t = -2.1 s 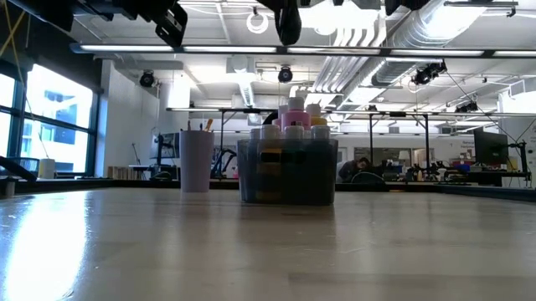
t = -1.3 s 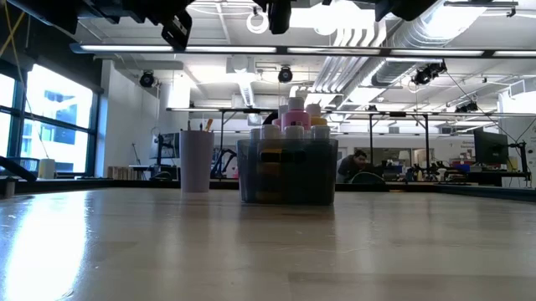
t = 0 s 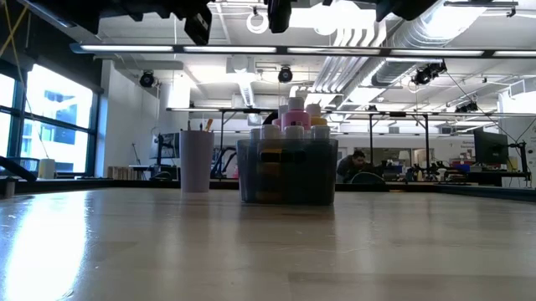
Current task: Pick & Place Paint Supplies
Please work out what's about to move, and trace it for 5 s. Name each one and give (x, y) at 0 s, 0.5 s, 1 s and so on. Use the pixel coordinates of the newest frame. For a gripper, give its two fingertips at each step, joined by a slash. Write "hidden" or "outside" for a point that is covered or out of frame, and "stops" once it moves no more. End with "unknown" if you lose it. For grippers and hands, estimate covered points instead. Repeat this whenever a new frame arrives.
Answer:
thin dark paintbrush: hidden hidden (224, 2) (225, 6) (225, 9) (225, 10) (219, 16) (202, 28) (193, 41) (190, 66) (193, 94)
robot's left gripper: outside (236, 20)/(229, 5) outside outside outside outside outside outside (212, 22)/(212, 22) (210, 51)/(210, 51) (205, 78)/(205, 78)
robot's right gripper: outside outside outside outside outside outside outside outside/(216, 14) (217, 24)/(222, 46) (218, 19)/(221, 39) (216, 20)/(221, 39)

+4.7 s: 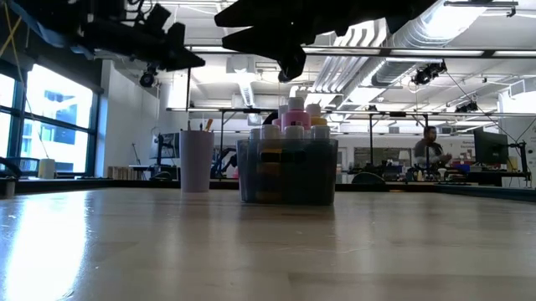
thin dark paintbrush: (188, 79) (197, 105) (195, 126) (195, 156) stops
robot's left gripper: (205, 61)/(205, 61) (211, 84)/(211, 84) (210, 99)/(211, 99) (206, 97)/(214, 94) (204, 67)/(208, 62) (191, 31)/(190, 26) (188, 8)/(188, 8) (187, 3)/(187, 3) outside (185, 21)/(185, 21) (188, 29)/(188, 29)
robot's right gripper: (218, 21)/(222, 41) (217, 22)/(222, 40) (217, 22)/(222, 41) (224, 24)/(228, 43) (313, 13)/(314, 24) (371, 69)/(373, 70) (380, 109)/(380, 109) (366, 136)/(366, 136) (365, 141)/(365, 141) (350, 146)/(350, 146) (369, 175)/(369, 175)

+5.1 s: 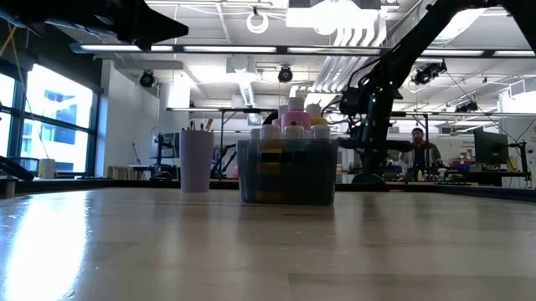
robot's left gripper: (189, 30)/(189, 30) (189, 34)/(189, 34) (189, 36)/(189, 36) (189, 37)/(189, 37) (189, 38)/(189, 38) (189, 39)/(189, 39) stops
robot's right gripper: (369, 177)/(369, 177) (367, 186)/(367, 186) (367, 189)/(367, 189) (372, 191)/(372, 191) (399, 165)/(399, 165) (412, 169)/(413, 166) (427, 190)/(426, 186) (422, 194)/(422, 193) (436, 188)/(436, 187) (428, 190)/(427, 185) (418, 193)/(418, 190)

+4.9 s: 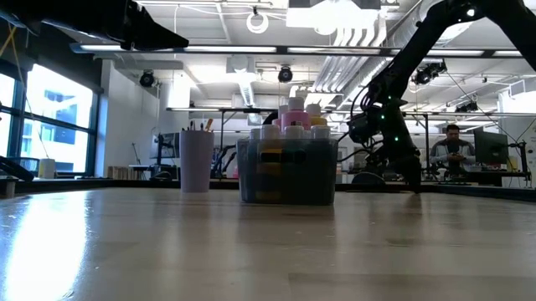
paintbrush with orange tip: (384, 192) (383, 192) (382, 192) (382, 192) (390, 193) (383, 194) (371, 195) (364, 195) stops
robot's left gripper: (189, 43)/(189, 43) (188, 47)/(188, 47) (188, 47)/(188, 47) (187, 48)/(187, 48) (187, 48)/(187, 48) (187, 50)/(187, 50) stops
robot's right gripper: (419, 193)/(418, 189) (405, 196)/(405, 195) (410, 191)/(410, 191) (394, 188)/(394, 188) (414, 190)/(414, 190) (411, 182)/(411, 182) (406, 174)/(406, 174) (413, 177)/(413, 177) (392, 162)/(392, 162) (386, 177)/(386, 177) (381, 180)/(390, 180)

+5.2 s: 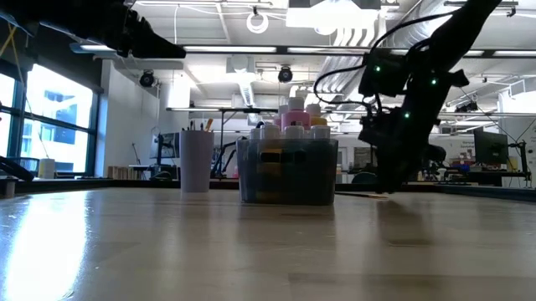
paintbrush with orange tip: (360, 195) (359, 194) (365, 188) (367, 156) (345, 102) (301, 71) (274, 51) (268, 49) (267, 53) (266, 58) (265, 64)
robot's left gripper: (186, 54)/(186, 54) (186, 54)/(186, 54) (186, 54)/(186, 54) (186, 53)/(186, 53) (188, 46)/(188, 46) (197, 45)/(196, 54) (226, 33)/(222, 59) (270, 30)/(264, 58) (282, 35)/(279, 55) (282, 50)/(281, 63) (282, 58)/(282, 65)
robot's right gripper: (380, 192)/(388, 192) (383, 205)/(387, 204) (393, 202)/(393, 202) (395, 154)/(395, 154) (373, 86)/(374, 86) (327, 61)/(327, 61) (294, 38)/(294, 38) (293, 43)/(293, 43) stops

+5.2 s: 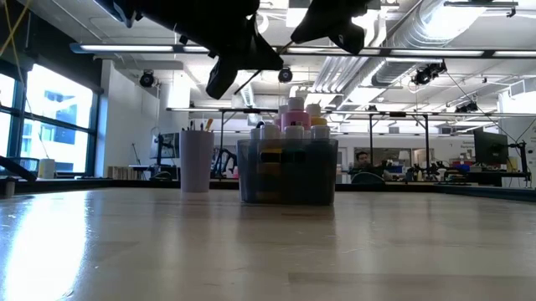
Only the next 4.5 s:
paintbrush with orange tip: (265, 66) (265, 66) (244, 62) (218, 58) (216, 78) (214, 107) (201, 146) (198, 154) stops
robot's left gripper: (282, 62)/(282, 63) (281, 63)/(281, 63) (269, 65)/(269, 66) (227, 53)/(227, 53) (227, 65)/(227, 65) (228, 101)/(228, 101) (226, 108)/(226, 107) (222, 110)/(225, 106) (219, 92)/(221, 85) (188, 60)/(185, 53)
robot's right gripper: (293, 42)/(293, 42) (292, 39)/(292, 41) outside/(302, 19) (331, 13)/(329, 22) (339, 45)/(338, 49) (328, 31)/(327, 36) (325, 36)/(324, 40) (325, 34)/(324, 39) (328, 15)/(326, 20) (355, 25)/(355, 26)

